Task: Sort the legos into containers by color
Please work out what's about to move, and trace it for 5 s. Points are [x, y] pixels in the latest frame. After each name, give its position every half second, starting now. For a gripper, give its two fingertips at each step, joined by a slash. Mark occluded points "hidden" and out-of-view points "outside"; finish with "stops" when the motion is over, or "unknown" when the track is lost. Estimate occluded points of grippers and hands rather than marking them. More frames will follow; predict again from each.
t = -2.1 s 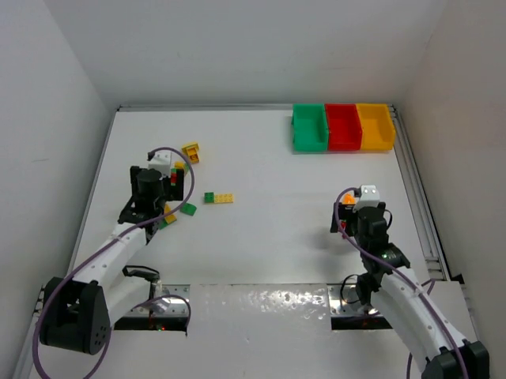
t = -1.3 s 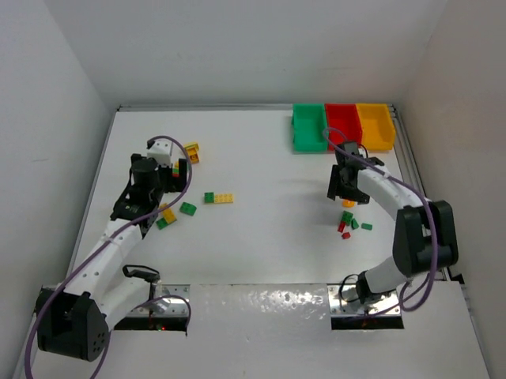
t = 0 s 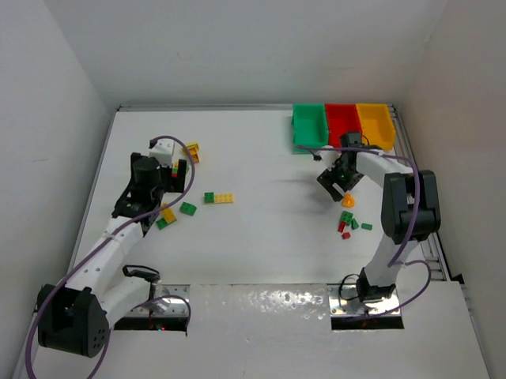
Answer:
orange rounded lego piece: [348, 201] [348, 202] [348, 204] [347, 205] [347, 205] [348, 205] [347, 205] [346, 204] [343, 198] [341, 186] hidden
robot's left gripper: [147, 169]/[178, 173] [145, 168]/[177, 173] [144, 168]/[175, 173] [144, 167]/[175, 171] [143, 166]/[175, 170] [142, 165]/[174, 170] [138, 150]/[172, 155] [141, 150]/[174, 155] [140, 150]/[173, 155] [140, 151]/[173, 155] [141, 155]/[174, 159]
robot's right gripper: [336, 200]/[350, 185] [339, 211]/[350, 195] [339, 208]/[348, 195] [336, 203]/[352, 192] [339, 207]/[354, 198] [340, 206]/[352, 199] [339, 204]/[349, 199] [339, 204]/[348, 199] [337, 203]/[346, 198] [333, 162]/[344, 159] [347, 108]/[359, 109]

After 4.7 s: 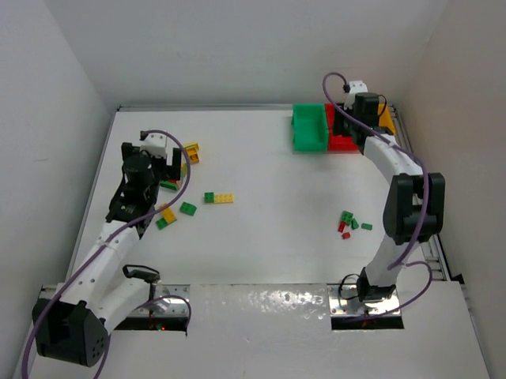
robot's left gripper: [140, 153]/[173, 157] [142, 157]/[174, 161] [142, 161]/[174, 165] [143, 162]/[175, 166] [144, 161]/[175, 165] [145, 168]/[176, 170] [151, 171]/[182, 173] [150, 170]/[181, 172] [149, 169]/[180, 171] stops
robot's right gripper: [335, 127]/[347, 126] [357, 102]/[369, 104] [371, 112]/[382, 116] [366, 113]/[386, 120] [338, 111]/[363, 113] [332, 166]/[343, 167] [338, 217]/[351, 221] [339, 218]/[351, 221] [341, 217]/[349, 219] [320, 145]/[328, 145] [305, 126]/[312, 126]

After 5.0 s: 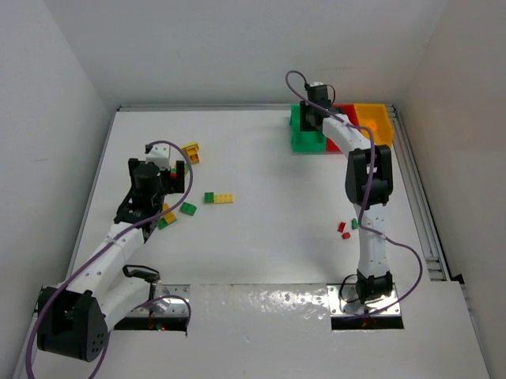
small green sloped lego: [355, 223] [355, 223] [355, 223] [355, 223] [355, 223] hidden hidden hidden [300, 140] stops
robot's right gripper: [305, 126]/[312, 126] [303, 121]/[318, 120] [341, 177]/[346, 177] [352, 218]/[358, 219] [350, 224]/[359, 226] [353, 216]/[356, 217] [319, 115]/[323, 115] [305, 121]/[317, 121] [331, 140]/[345, 142] [362, 212]/[381, 219] [357, 226]/[373, 229]

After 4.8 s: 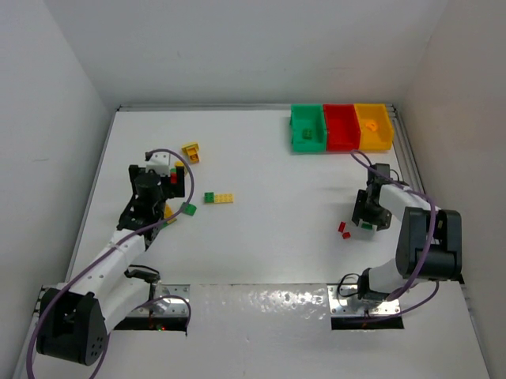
small green rectangular lego: [367, 227] hidden hidden hidden hidden [301, 124] stops
robot's right gripper: [359, 225]/[376, 229] [358, 224]/[368, 226] [357, 221]/[365, 222] [320, 117]/[327, 117] [306, 116]/[312, 118] [305, 110]/[318, 112] [327, 180]/[341, 182] [337, 225]/[348, 229] [340, 226]/[343, 226] [339, 156]/[341, 156] [334, 123]/[336, 123]

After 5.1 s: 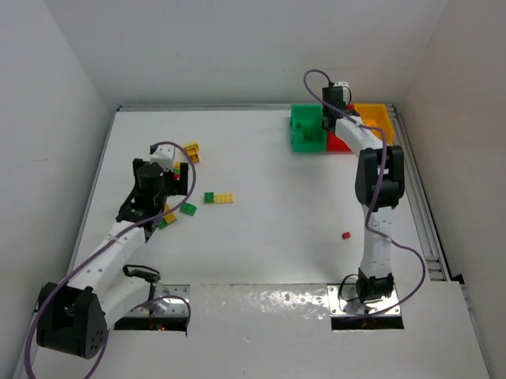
robot's left gripper: [150, 173]/[181, 176] [163, 188]/[187, 207] [165, 189]/[188, 209] [168, 184]/[191, 204] [170, 183]/[193, 202] [168, 183]/[191, 201] [168, 184]/[191, 203] [168, 184]/[192, 203] [163, 183]/[190, 197] [158, 184]/[187, 195] [174, 187]/[196, 203]
robot's right gripper: [334, 125]/[336, 125] [337, 118]/[343, 119] [333, 120]/[349, 121] [345, 222]/[362, 228] [347, 225]/[357, 235] [347, 228]/[354, 239] [345, 228]/[350, 237] [346, 232]/[347, 234] [345, 129]/[346, 130] [338, 123]/[340, 123] [333, 110]/[350, 113]

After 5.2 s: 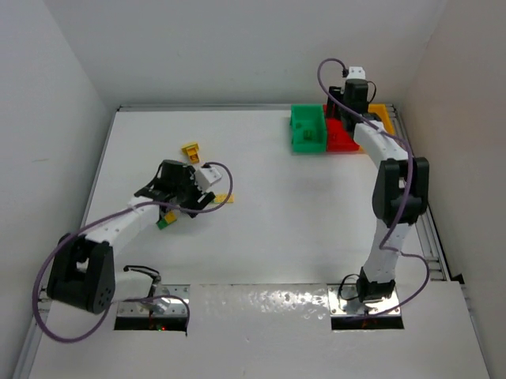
long yellow lego with green end: [219, 198] [219, 198] [218, 199] [218, 200] [217, 200] [217, 200] [218, 200] [220, 197] [241, 171] [242, 174] [239, 175]
robot's left gripper: [192, 189]/[204, 206] [210, 190]/[212, 208] [214, 192]/[215, 205] [217, 172]/[220, 193] [198, 176]/[214, 189] [202, 183]/[217, 194] [204, 189]/[215, 197] [209, 190]/[216, 194] [233, 158]/[237, 165] stops
robot's right gripper: [331, 109]/[348, 110] [317, 133]/[334, 129] [315, 145]/[331, 142] [314, 148]/[329, 145] [315, 158]/[329, 155] [315, 157]/[329, 155] [315, 159]/[330, 157] [315, 163]/[329, 160] [263, 171]/[272, 165] [248, 172]/[255, 168] [243, 171]/[250, 166]

